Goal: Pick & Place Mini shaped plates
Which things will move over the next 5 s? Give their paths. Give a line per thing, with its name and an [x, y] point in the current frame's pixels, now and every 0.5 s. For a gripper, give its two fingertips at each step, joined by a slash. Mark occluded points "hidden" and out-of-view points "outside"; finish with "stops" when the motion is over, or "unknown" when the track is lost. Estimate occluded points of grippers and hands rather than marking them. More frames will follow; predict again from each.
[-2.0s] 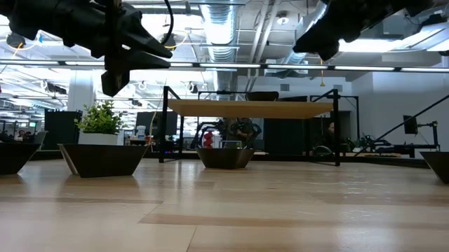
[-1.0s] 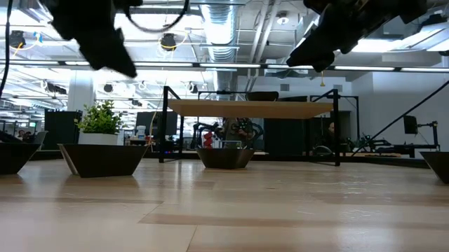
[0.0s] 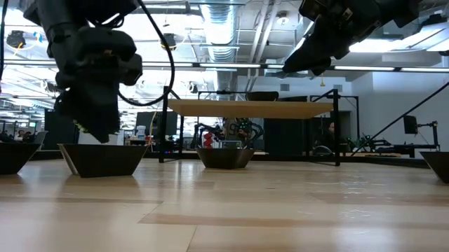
black mini shaped plate: [103, 160] [103, 160] [104, 161] [112, 155] [128, 138] [145, 122] [170, 50] [181, 30] [187, 48] [197, 60] [205, 81]
robot's left gripper: [106, 142]/[115, 132] [102, 154]/[109, 147] [106, 164]/[112, 158] [112, 160]/[115, 157] [120, 155]/[121, 155] [141, 140]/[141, 140] [170, 69]/[170, 69] [178, 41]/[178, 41] [179, 51]/[179, 51] [192, 57]/[192, 56] [198, 84]/[198, 84]
robot's right gripper: [284, 66]/[282, 70] [284, 66]/[282, 71] [284, 66]/[282, 71] [284, 66]/[282, 71] [284, 66]/[282, 71] [284, 66]/[282, 71] [284, 66]/[282, 71] [277, 56]/[276, 63] [264, 36]/[265, 44] stops

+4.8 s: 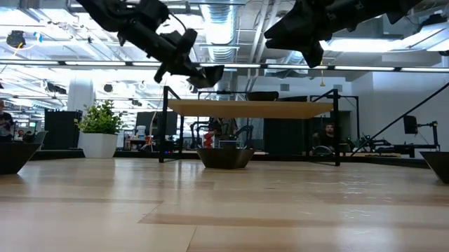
black mini shaped plate: [206, 77] [203, 87] [203, 94] stops
robot's left gripper: [200, 74]/[200, 74] [198, 83]/[199, 83] [197, 84]/[200, 82] [201, 75]/[204, 71] [193, 35]/[193, 27] [122, 59]/[117, 48] [22, 107]/[6, 96] [42, 127]/[30, 122] [31, 154]/[13, 152] [29, 154]/[18, 152] [32, 147]/[31, 147]
robot's right gripper: [264, 37]/[265, 44] [264, 39]/[265, 46] [263, 43]/[264, 50] [265, 49]/[267, 56] [267, 53]/[268, 59] [267, 52]/[268, 58] [269, 55]/[270, 61] [269, 56]/[270, 62] [270, 58]/[271, 64] stops

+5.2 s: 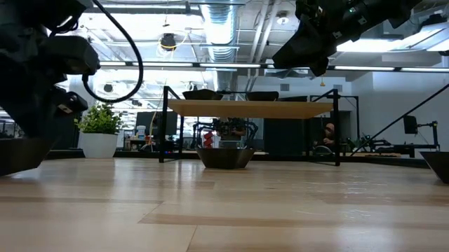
black mini shaped plate: [13, 156] [26, 151] [44, 137] [84, 104] [144, 67] [189, 42] [206, 41] [207, 62] [205, 74] [202, 79] [201, 84]
robot's left gripper: [39, 143]/[38, 143] [61, 131]/[60, 131] [76, 127]/[76, 127] [112, 97]/[112, 97] [145, 72]/[145, 71] [191, 39]/[191, 39] [191, 39]/[191, 39] [191, 64]/[191, 64] [196, 66]/[197, 66] [194, 73]/[194, 73] [192, 78]/[192, 78]
robot's right gripper: [272, 61]/[273, 66] [273, 63]/[274, 68] [274, 65]/[275, 70] [274, 65]/[275, 69] [279, 63]/[278, 67] [280, 48]/[278, 52] [269, 52]/[269, 55] [269, 59]/[270, 61] [270, 62]/[272, 64] [271, 66]/[273, 68] [273, 68]/[274, 70]

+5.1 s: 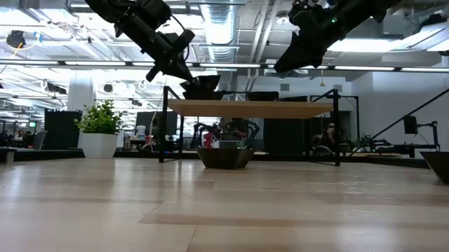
black mini shaped plate: [201, 85] [201, 90] [201, 90] [201, 90] [201, 90] [201, 90] [204, 94] stops
robot's left gripper: [192, 80]/[192, 79] [193, 78]/[195, 76] [194, 76]/[198, 71] [191, 73]/[195, 72] [189, 63]/[193, 63] [196, 74]/[199, 76] [199, 65]/[202, 66] [196, 36]/[200, 36] [205, 37]/[204, 33] [223, 70]/[221, 67] [226, 102]/[223, 100]
robot's right gripper: [273, 69]/[275, 71] [273, 69]/[275, 71] [274, 70]/[275, 72] [275, 71]/[277, 73] [275, 71]/[277, 73] [276, 72]/[278, 75] [276, 73]/[278, 76] [276, 73]/[278, 76] [296, 66]/[295, 69] [371, 71]/[365, 76] [400, 60]/[390, 66]

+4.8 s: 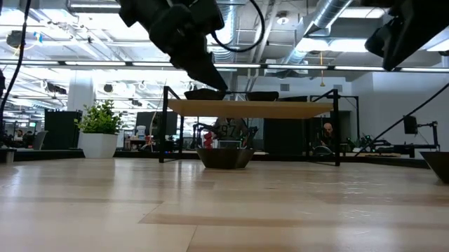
black mini shaped plate: [225, 158] [225, 158] [225, 158] [225, 158] [225, 158] [222, 158] [224, 143] [222, 86] [214, 60] [205, 44] [204, 63]
robot's left gripper: [226, 89]/[223, 85] [225, 125]/[220, 126] [221, 148]/[215, 151] [220, 151]/[214, 154] [219, 152]/[216, 153] [218, 152]/[217, 152] [217, 141]/[216, 141] [217, 75]/[217, 75] [207, 33]/[206, 33] [199, 36]/[199, 36] [193, 52]/[193, 52]
robot's right gripper: [394, 63]/[385, 70] [389, 60]/[381, 66] [390, 62]/[382, 67] [390, 63]/[382, 68] [391, 63]/[382, 68] [390, 63]/[382, 68] [390, 62]/[382, 67] [387, 58]/[379, 64] [366, 45]/[361, 52] [310, 35]/[311, 42] [301, 41]/[304, 47]

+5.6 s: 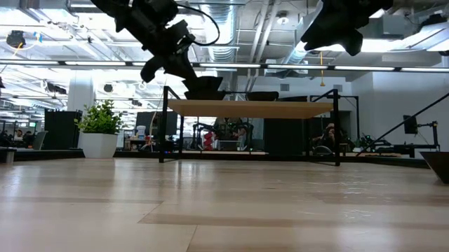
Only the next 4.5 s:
robot's left gripper: [196, 80]/[196, 80] [196, 80]/[196, 80] [196, 78]/[192, 82] [188, 39]/[188, 38] [180, 52]/[179, 48] [184, 40]/[182, 33] [185, 31]/[184, 23] stops
robot's right gripper: [301, 41]/[304, 47] [301, 41]/[304, 47] [302, 41]/[305, 48] [337, 59]/[338, 66] [374, 54]/[373, 62] [427, 98]/[424, 105] [447, 120]/[439, 126] outside outside outside

